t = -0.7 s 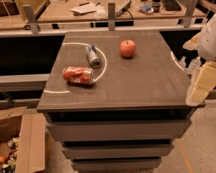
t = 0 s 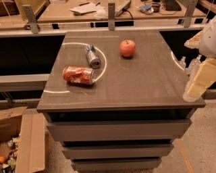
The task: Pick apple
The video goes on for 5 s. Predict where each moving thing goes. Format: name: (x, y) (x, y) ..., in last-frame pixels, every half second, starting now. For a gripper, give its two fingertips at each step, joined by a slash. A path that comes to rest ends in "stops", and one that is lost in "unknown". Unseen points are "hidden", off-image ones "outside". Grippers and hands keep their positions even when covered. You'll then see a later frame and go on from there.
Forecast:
robot gripper: (188, 99)/(186, 45) (182, 85)/(187, 40) (174, 77)/(185, 40) (165, 71)/(179, 41) (153, 64)/(169, 40) (145, 60)/(162, 37) (145, 60)/(163, 37) (141, 58)/(158, 36) (135, 59)/(151, 38) (129, 60)/(143, 41) (124, 60)/(138, 41)

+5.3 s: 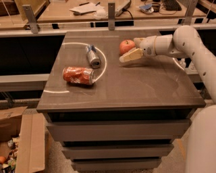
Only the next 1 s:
robot gripper: (121, 59)/(135, 40) (119, 57)/(129, 40) (117, 53)/(124, 41)

